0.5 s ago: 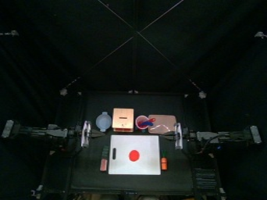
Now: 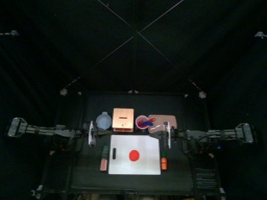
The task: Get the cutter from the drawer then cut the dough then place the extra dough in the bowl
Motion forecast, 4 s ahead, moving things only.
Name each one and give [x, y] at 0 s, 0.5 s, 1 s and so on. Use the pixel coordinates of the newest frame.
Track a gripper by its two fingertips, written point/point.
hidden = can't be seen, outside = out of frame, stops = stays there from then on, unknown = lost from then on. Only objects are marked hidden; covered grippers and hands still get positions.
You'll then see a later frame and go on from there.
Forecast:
left gripper: [112, 133]/[112, 133] [114, 133]/[114, 133] [117, 133]/[117, 133] [119, 133]/[119, 134] [121, 133]/[121, 134] [123, 133]/[123, 135] stops
right gripper: [149, 134]/[149, 135] [137, 129]/[137, 129] [126, 123]/[126, 123] [117, 118]/[117, 119] stops

